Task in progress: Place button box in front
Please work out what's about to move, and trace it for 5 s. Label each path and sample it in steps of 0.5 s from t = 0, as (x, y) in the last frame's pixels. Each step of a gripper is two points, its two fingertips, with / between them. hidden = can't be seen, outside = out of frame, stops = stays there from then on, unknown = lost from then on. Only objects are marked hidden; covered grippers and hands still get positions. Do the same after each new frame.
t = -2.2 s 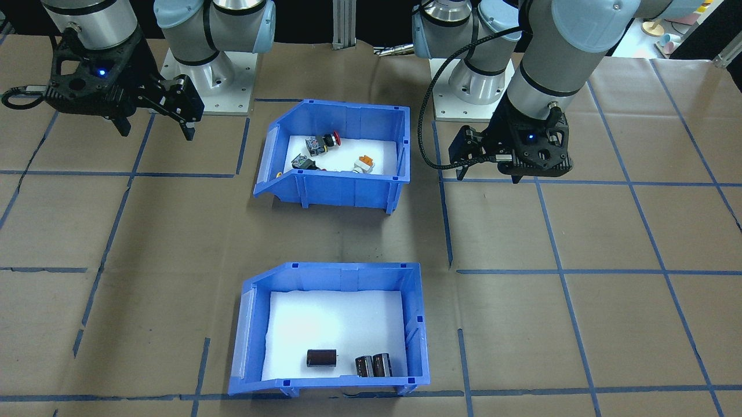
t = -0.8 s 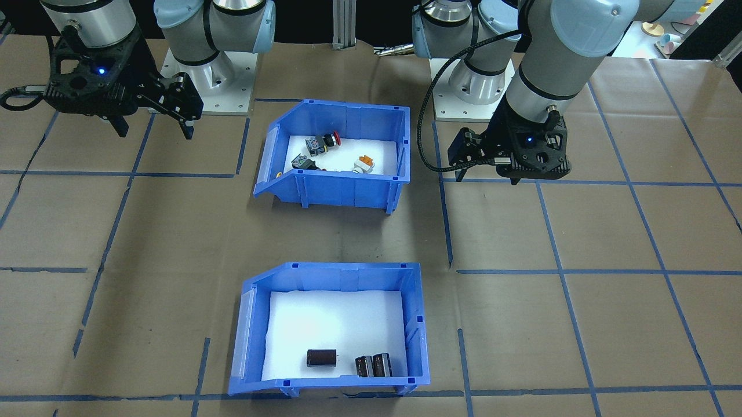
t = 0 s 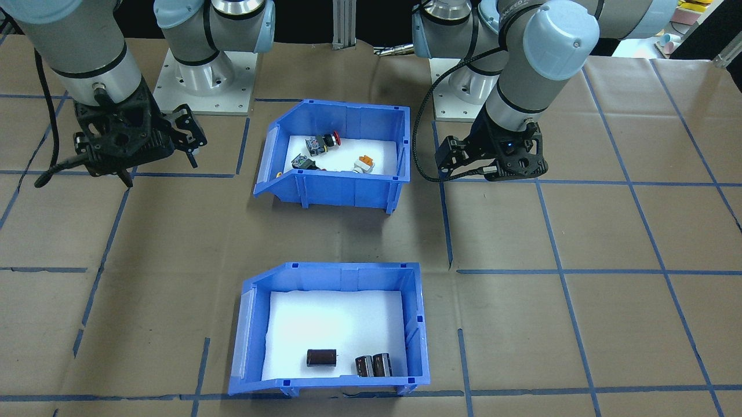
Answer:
blue bin with push buttons: (335, 155) (335, 155) (335, 155) (335, 155) (335, 155) (335, 155) (335, 155) (344, 161) (359, 172) (375, 183) (383, 222)
blue bin with black capacitors: (330, 329) (330, 329) (330, 329) (330, 329) (330, 329) (330, 330) (330, 330) (286, 337) (204, 351) (124, 363) (70, 338)
robot's left gripper: (491, 172)/(446, 176) (465, 156)/(434, 178) (416, 122)/(401, 154) (381, 101)/(378, 132) (362, 95)/(361, 122) (360, 98)/(361, 123) (356, 111)/(358, 130) (356, 126)/(356, 126) (358, 126)/(358, 126) (392, 147)/(392, 147) (404, 180)/(404, 180)
robot's right gripper: (192, 164)/(133, 181) (210, 204)/(162, 242) (272, 223)/(250, 272) (330, 237)/(325, 288) (358, 238)/(361, 285) (352, 252)/(355, 292) (352, 273)/(352, 278) (344, 283)/(344, 286) (289, 298)/(288, 301) (160, 299)/(159, 302) (74, 274)/(73, 277)

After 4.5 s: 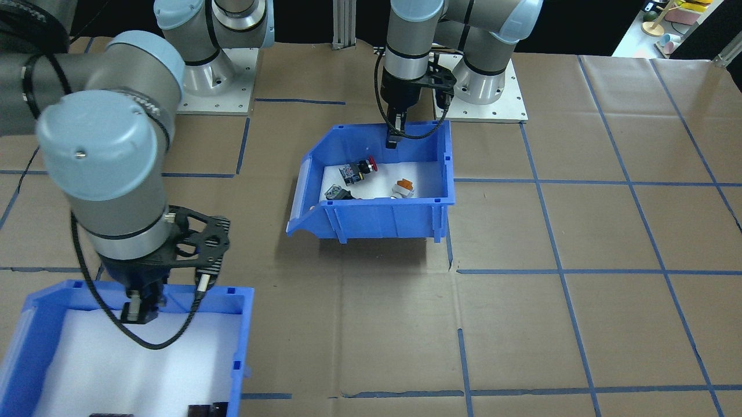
blue bin with push buttons: (374, 182) (383, 221) (369, 254) (351, 286) (334, 318) (328, 327) (325, 330) stops
blue bin with black capacitors: (125, 364) (71, 339) (75, 305) (88, 269) (100, 233) (116, 217) (134, 206) (162, 196) (198, 186) (237, 176) (277, 170)
robot's left gripper: (391, 146)/(391, 146) (405, 179)/(405, 179) (378, 228)/(378, 228) (355, 264)/(355, 264) (348, 272)/(348, 272) (342, 256)/(343, 298) (341, 252)/(342, 295) (370, 185)/(363, 228) (444, 123)/(415, 153) (507, 118)/(455, 122) (521, 118)/(465, 113)
robot's right gripper: (163, 300)/(162, 303) (76, 275)/(75, 277) (64, 235)/(63, 238) (85, 201)/(84, 203) (108, 181)/(107, 183) (128, 170)/(127, 172) (144, 161)/(143, 163) (170, 151)/(169, 153) (206, 144)/(205, 146) (255, 132)/(255, 134) (295, 126)/(294, 128)

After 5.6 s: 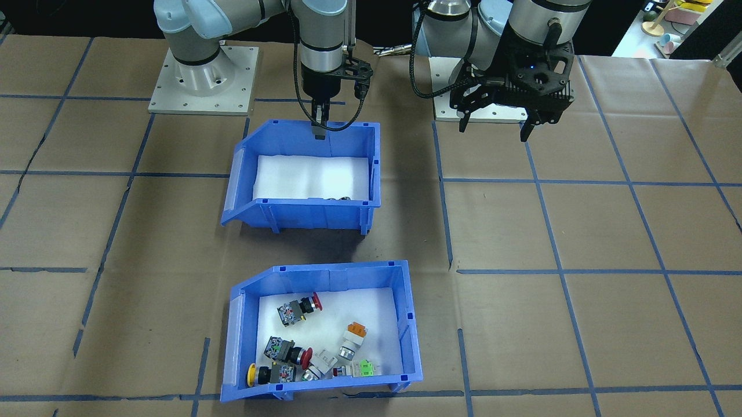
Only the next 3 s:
robot's left gripper: (521, 137)/(465, 129) (517, 140)/(462, 130) (519, 137)/(463, 128) (516, 142)/(461, 133) (514, 145)/(460, 135) stops
robot's right gripper: (321, 132)/(320, 141) (325, 119)/(321, 146) (315, 113)/(309, 139) (281, 103)/(264, 131) (224, 119)/(181, 142) (195, 130)/(134, 134) (197, 144)/(140, 138)

